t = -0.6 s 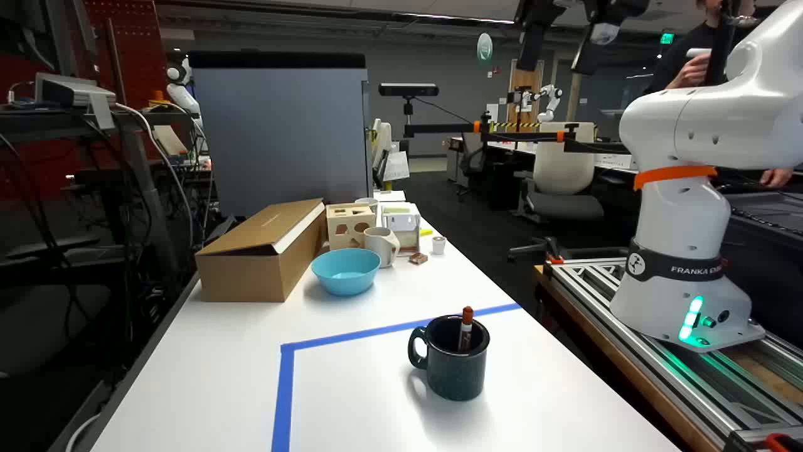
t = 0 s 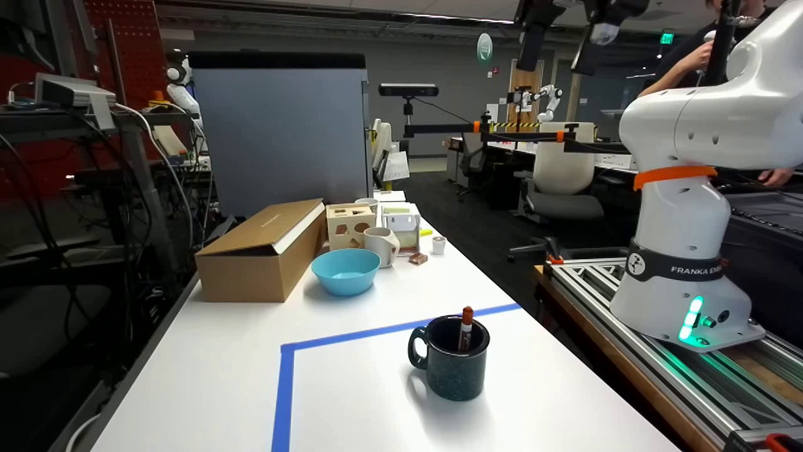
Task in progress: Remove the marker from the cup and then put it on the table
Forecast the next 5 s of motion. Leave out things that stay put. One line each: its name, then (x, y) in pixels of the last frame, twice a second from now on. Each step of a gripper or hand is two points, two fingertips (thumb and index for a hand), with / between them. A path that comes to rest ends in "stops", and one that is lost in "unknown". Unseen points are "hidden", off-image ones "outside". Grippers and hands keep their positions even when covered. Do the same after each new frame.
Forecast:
human hand on the right: (760, 180)/(768, 186) (768, 182)/(777, 188) (775, 185)/(786, 190) (779, 187)/(790, 191) stops
gripper: (522, 70)/(574, 75) (518, 90)/(557, 99) (485, 150)/(486, 168) (467, 193)/(448, 214) (467, 225)/(442, 249) (481, 245)/(458, 272) (481, 265)/(459, 294) (475, 286)/(453, 317) (470, 296)/(447, 328) (472, 305)/(449, 337) (473, 317)/(455, 343)

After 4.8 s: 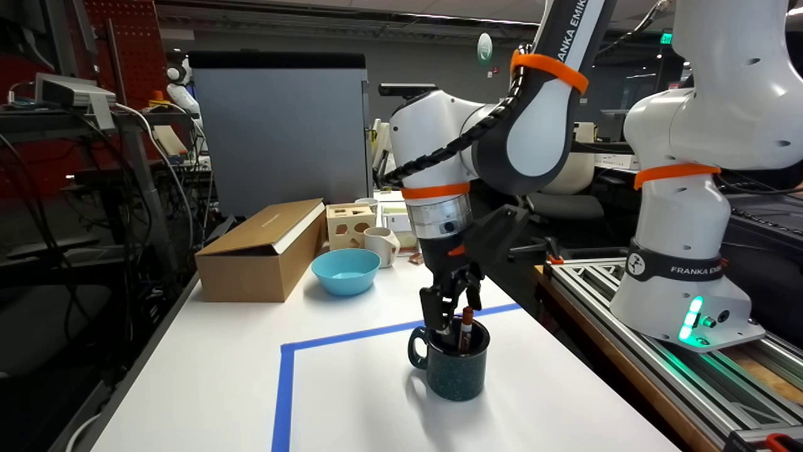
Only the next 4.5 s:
red-capped Expo marker: (463, 344) (463, 334) (464, 324) (450, 316) (408, 309) (375, 312) (382, 354) (389, 397) (397, 414) (407, 395)
human hand on the right: (783, 191)/(793, 195) (781, 190)/(791, 194) (779, 189)/(789, 193) (774, 188)/(784, 192) (764, 185)/(772, 191) (755, 183)/(763, 190) stops
gripper: (473, 310)/(451, 342) (471, 327)/(461, 342) (468, 330)/(463, 337) (467, 291)/(463, 298) (430, 249)/(426, 254) (376, 304)/(372, 312) (375, 356)/(374, 367) (373, 373)/(371, 386) (378, 367)/(369, 409) (418, 343)/(407, 402)

